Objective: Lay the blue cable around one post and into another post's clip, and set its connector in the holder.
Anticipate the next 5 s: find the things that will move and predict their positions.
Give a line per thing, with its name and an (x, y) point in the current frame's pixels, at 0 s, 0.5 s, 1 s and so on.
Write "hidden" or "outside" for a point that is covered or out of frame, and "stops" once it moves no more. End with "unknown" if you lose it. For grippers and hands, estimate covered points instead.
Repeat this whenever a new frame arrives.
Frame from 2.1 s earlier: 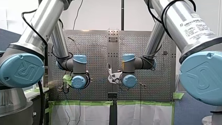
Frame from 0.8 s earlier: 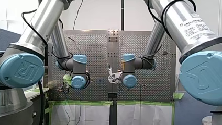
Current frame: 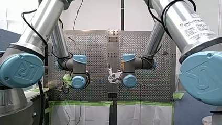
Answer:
blue cable: (80, 95) (80, 95) (79, 96) (79, 97) (79, 98) (82, 95) (81, 90) (84, 82) (83, 76) (78, 73) (77, 70)
robot's left gripper: (87, 76) (87, 76) (87, 76) (88, 79) (87, 83) (89, 80) (86, 74) (88, 63) (86, 54) (83, 46) (79, 47)
robot's right gripper: (120, 74) (120, 74) (119, 83) (119, 85) (119, 85) (122, 79) (122, 69) (120, 54) (118, 46) (115, 45) (114, 40)

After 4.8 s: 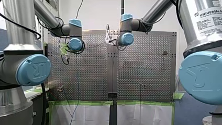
blue cable: (77, 72) (76, 68) (75, 66) (73, 64) (71, 62) (67, 60) (61, 60) (59, 59) (59, 60) (60, 60) (61, 59)
robot's left gripper: (81, 47) (78, 43) (76, 37) (75, 30) (71, 28) (67, 29) (62, 26) (64, 33) (63, 37) (64, 41) (65, 43)
robot's right gripper: (115, 42) (112, 36) (110, 33) (106, 32) (103, 30) (101, 28) (98, 30) (97, 29) (99, 31) (105, 34) (113, 42)

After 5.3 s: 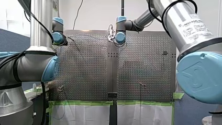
blue cable: (62, 59) (67, 56) (73, 53) (79, 50) (86, 52) (93, 53) (94, 53) (93, 57) (93, 60) (92, 62) (93, 62)
robot's right gripper: (120, 41) (130, 36) (138, 47) (151, 61) (165, 66) (177, 77) (174, 88) (167, 91) (163, 89) (159, 92) (162, 91)

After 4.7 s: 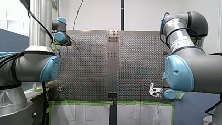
robot's left gripper: (70, 43) (70, 43) (71, 43) (69, 45) (68, 43) (66, 43) (68, 41) (67, 39) (65, 37) (63, 32) (63, 26)
robot's right gripper: (159, 92) (165, 91) (164, 90) (162, 90) (160, 90) (160, 90) (159, 90) (159, 90) (159, 90) (157, 90) (156, 89)

